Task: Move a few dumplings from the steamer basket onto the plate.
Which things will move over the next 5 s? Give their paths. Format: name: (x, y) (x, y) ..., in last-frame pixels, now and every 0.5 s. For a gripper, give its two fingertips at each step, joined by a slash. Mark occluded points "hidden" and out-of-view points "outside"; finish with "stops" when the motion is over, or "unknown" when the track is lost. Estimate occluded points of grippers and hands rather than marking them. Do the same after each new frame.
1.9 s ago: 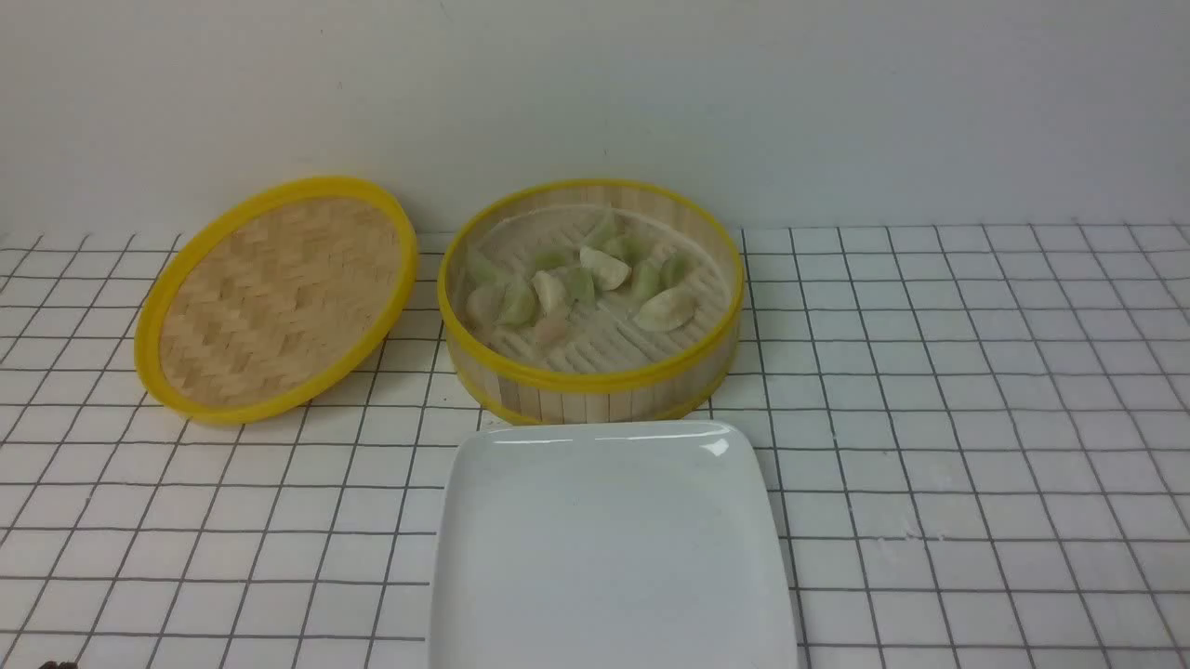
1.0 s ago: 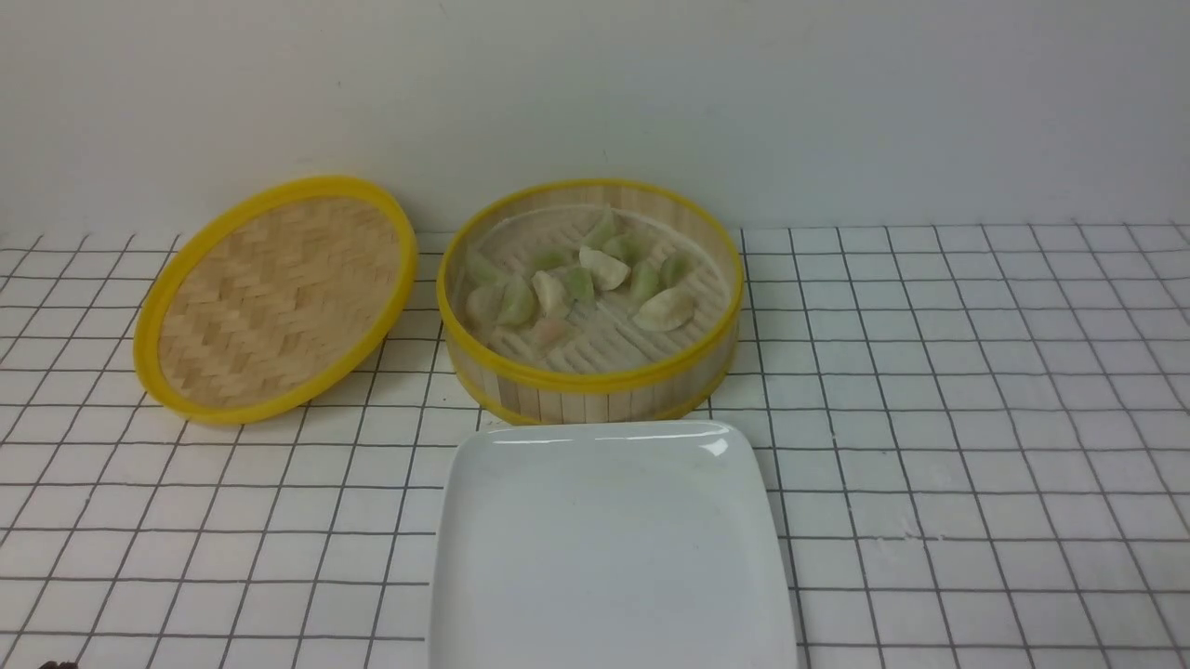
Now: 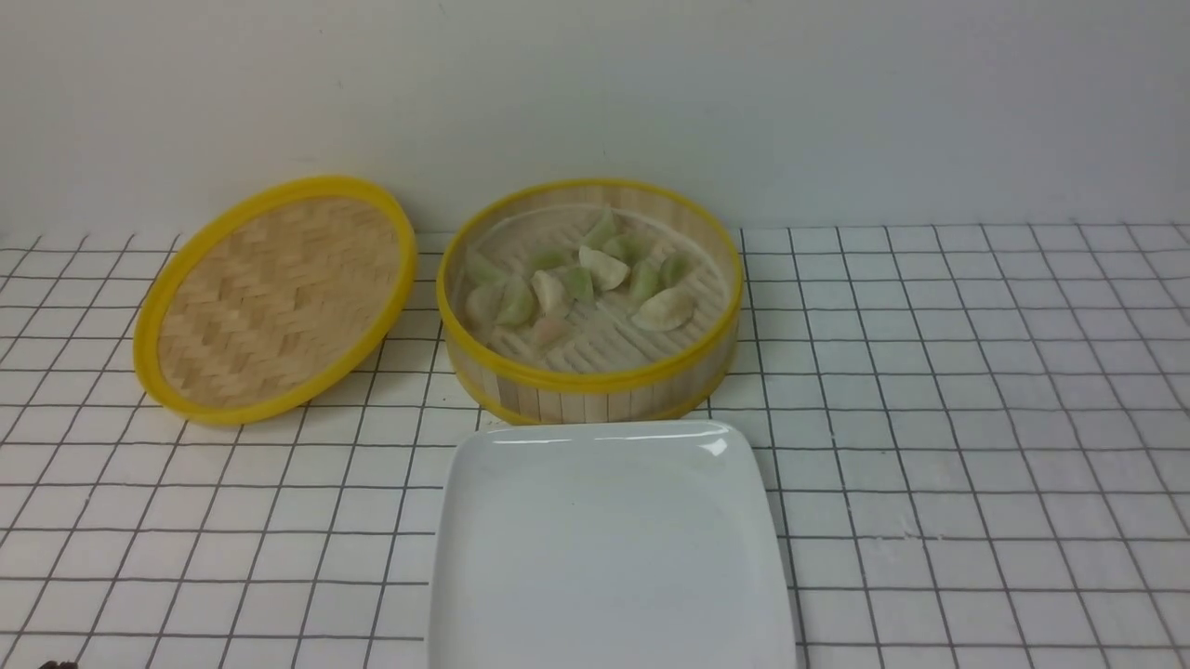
white dumpling: (666, 310) (666, 310) (666, 310) (666, 310) (669, 308) (670, 355) (668, 474) (692, 576) (708, 611) stops
robot's left gripper: outside outside outside outside outside outside (173, 425)/(173, 425) (481, 342)/(481, 342) (532, 287)/(532, 287) (536, 284)/(563, 293) (553, 327)/(588, 341)
robot's right gripper: outside (1091, 137)/(1091, 137) (730, 207)/(738, 205) (622, 283)/(682, 254) (635, 324)/(694, 295) (634, 287)/(682, 272) (614, 378)/(672, 353) (657, 577)/(712, 538) (715, 482)/(768, 439) (1090, 275)/(1101, 271) outside

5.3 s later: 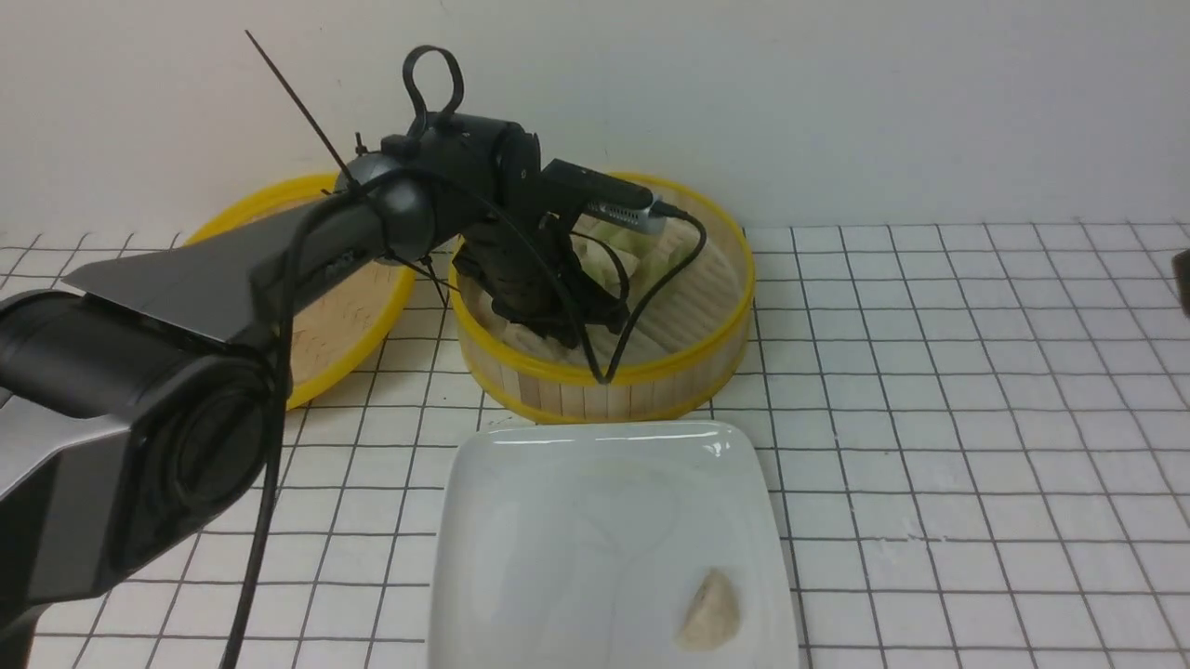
pink dumpling: (560, 333) (538, 322) (562, 513) (580, 602) stops
robot's left gripper: (558, 328)/(576, 335) (504, 193)/(529, 201) (567, 480)/(593, 494) (564, 461)/(604, 490) (440, 262)/(440, 262) (147, 381)/(147, 381) (106, 431)/(106, 431) (96, 422)/(96, 422) (91, 588)/(91, 588) outside outside
robot's right gripper: outside outside (1173, 371)/(1181, 367) outside outside outside outside stops

